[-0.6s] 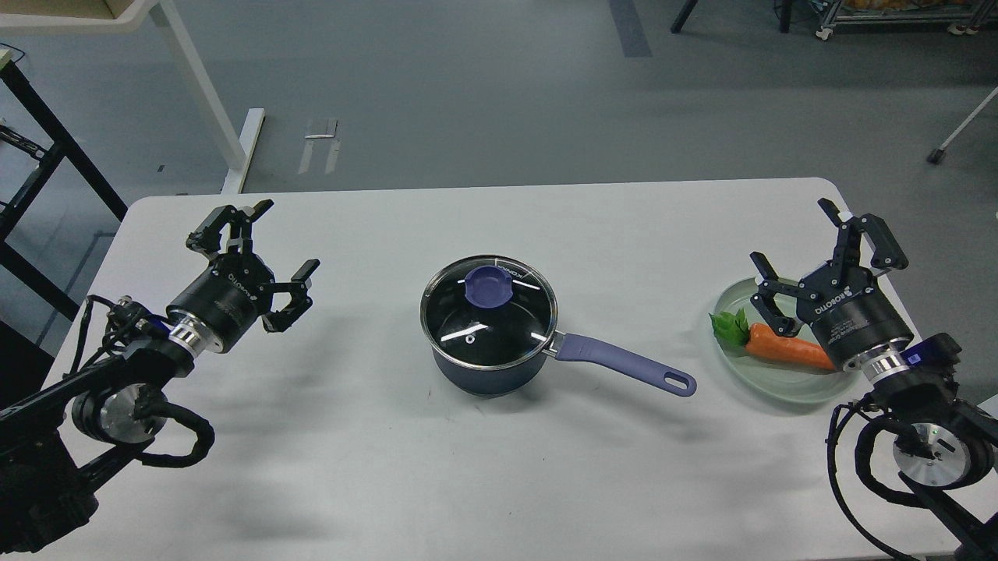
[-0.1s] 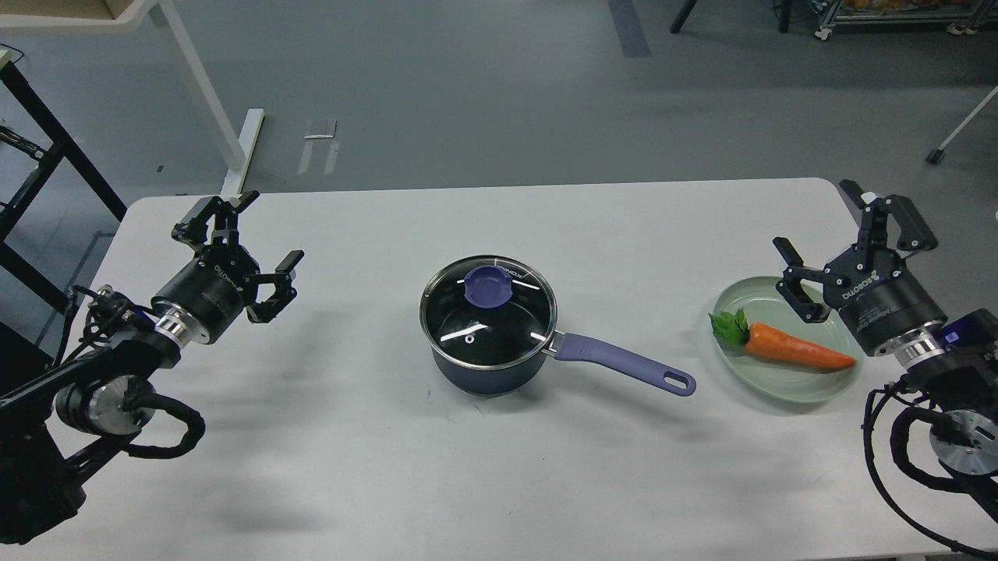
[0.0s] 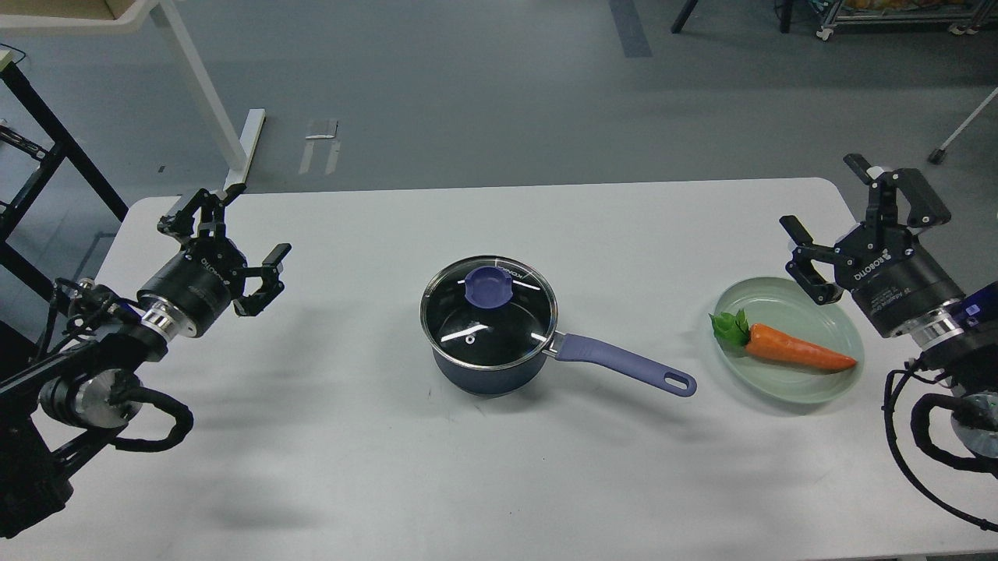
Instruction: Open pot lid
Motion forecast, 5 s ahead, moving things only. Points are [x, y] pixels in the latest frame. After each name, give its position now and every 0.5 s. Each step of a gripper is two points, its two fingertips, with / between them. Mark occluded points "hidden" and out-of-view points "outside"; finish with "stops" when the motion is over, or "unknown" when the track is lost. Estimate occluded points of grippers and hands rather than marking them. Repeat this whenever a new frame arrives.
robot's left gripper: [237, 187]/[280, 241] [220, 156]/[266, 213] [223, 155]/[268, 213] [226, 155]/[271, 213] [226, 153]/[271, 211] [229, 153]/[274, 211] [234, 150]/[279, 208] [301, 102]/[318, 160] [508, 215]/[470, 179] [538, 300]/[509, 243] [524, 311]/[497, 256]
robot's right gripper: [845, 157]/[784, 215] [707, 96]/[707, 134] [604, 299]/[635, 254] [609, 377]/[635, 328] [618, 404]/[638, 355] [620, 394]/[632, 365] [619, 381]/[627, 361] stops

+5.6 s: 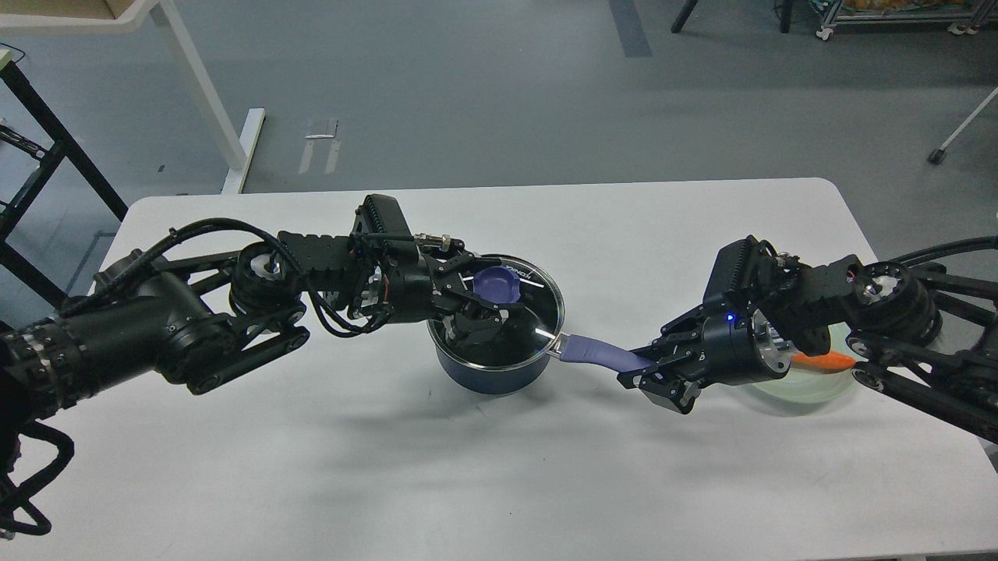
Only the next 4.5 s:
glass pot lid with blue knob: [496, 312] [422, 269] [311, 306] [219, 371] [218, 385] stops
robot's left gripper: [518, 303]/[509, 285] [461, 251]/[451, 233] [279, 288]/[266, 271] [227, 349]/[212, 334] [235, 374]/[201, 344] [231, 350]/[187, 314] [197, 146]/[186, 195] [174, 98]/[214, 160] [184, 110]/[226, 172] [205, 122]/[247, 182]
robot's right gripper: [623, 380]/[630, 363] [624, 379]/[631, 362] [624, 379]/[631, 362] [626, 382]/[634, 364] [626, 383]/[634, 366] [626, 384]/[634, 366] [626, 382]/[634, 364] [625, 395]/[644, 349] [639, 303]/[672, 265] [738, 94]/[724, 151]

